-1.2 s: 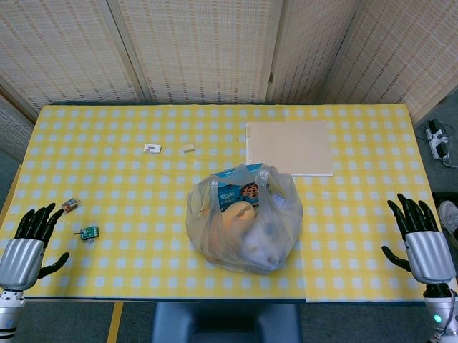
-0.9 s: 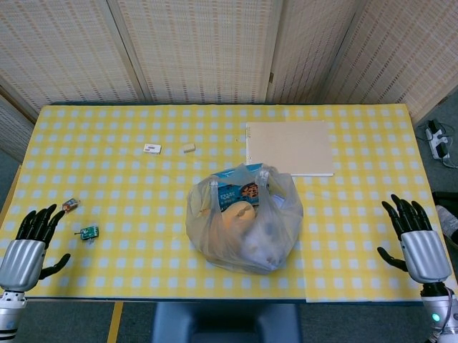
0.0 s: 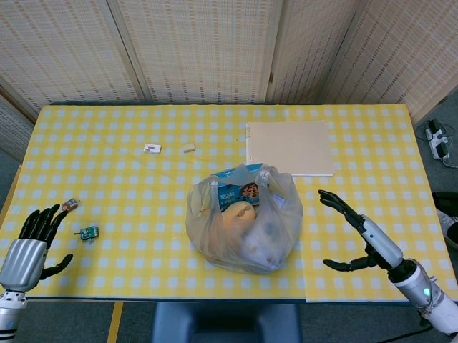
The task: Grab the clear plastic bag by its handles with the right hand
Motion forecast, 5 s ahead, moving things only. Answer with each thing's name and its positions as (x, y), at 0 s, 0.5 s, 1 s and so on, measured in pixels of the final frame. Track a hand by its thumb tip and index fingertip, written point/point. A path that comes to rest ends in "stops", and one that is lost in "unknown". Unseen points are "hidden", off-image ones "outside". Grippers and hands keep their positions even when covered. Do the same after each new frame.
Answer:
left robot hand: (72, 254)/(67, 211) (70, 254)/(65, 210) (70, 254)/(65, 210) (67, 255)/(61, 210) (65, 255)/(58, 210) (64, 255)/(56, 210) (62, 254)/(53, 209) stops
right robot hand: (323, 262)/(321, 200) (308, 241)/(295, 182) (293, 239)/(273, 187) (273, 245)/(258, 189) (259, 244)/(239, 192) (250, 238)/(230, 188) (243, 241)/(221, 191) (244, 250)/(220, 198) (251, 258)/(227, 205) (253, 263)/(229, 211) (235, 257)/(209, 206)

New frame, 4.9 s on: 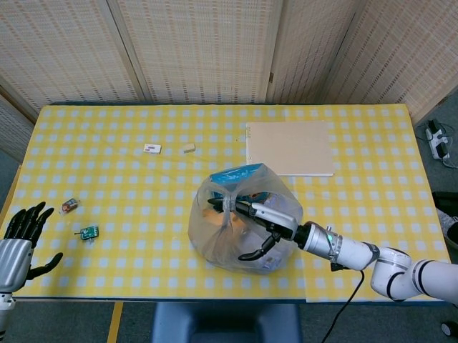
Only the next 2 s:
clear plastic bag of groceries: (245, 221) (243, 221) (239, 222) (230, 221) (213, 214)
right robot hand: (238, 258)/(213, 207) (220, 252)/(193, 204) (214, 241)/(180, 199) (209, 217)/(177, 195) (213, 178)/(205, 194)

